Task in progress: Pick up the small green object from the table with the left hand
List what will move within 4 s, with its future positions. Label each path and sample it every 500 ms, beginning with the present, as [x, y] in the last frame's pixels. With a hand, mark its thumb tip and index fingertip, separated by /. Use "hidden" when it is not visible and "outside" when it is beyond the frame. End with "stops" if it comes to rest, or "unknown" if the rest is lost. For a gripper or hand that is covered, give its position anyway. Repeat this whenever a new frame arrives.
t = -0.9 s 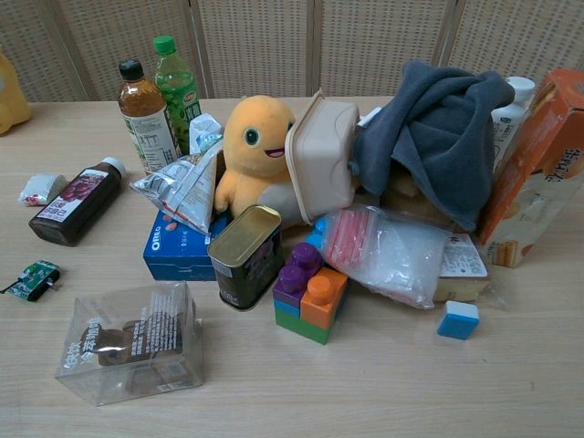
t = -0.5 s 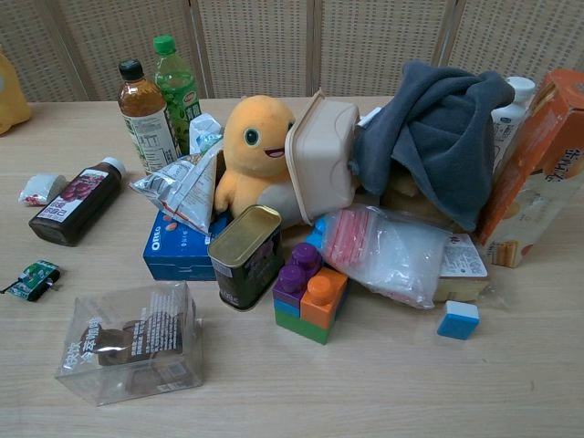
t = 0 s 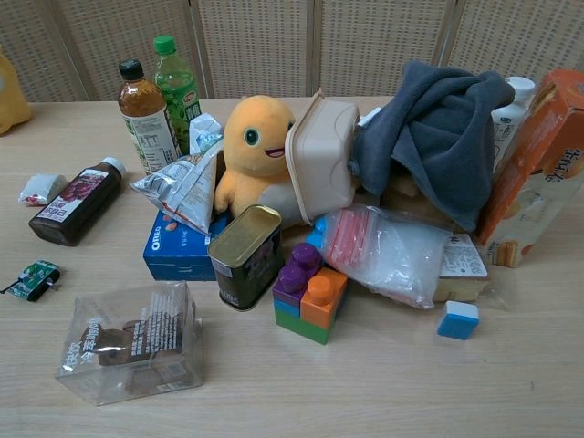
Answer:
small green and black packet: [33, 281] [33, 281] [33, 281] [33, 281] [33, 281] [17, 288] [19, 224] [16, 123] [11, 29]
left five-fingered robot hand: outside [0, 214]/[15, 174] [0, 255]/[79, 234] [5, 268]/[106, 262] [7, 276]/[93, 269] [3, 287]/[49, 284] [2, 222]/[43, 214] [1, 120]/[34, 105] [0, 26]/[26, 6]

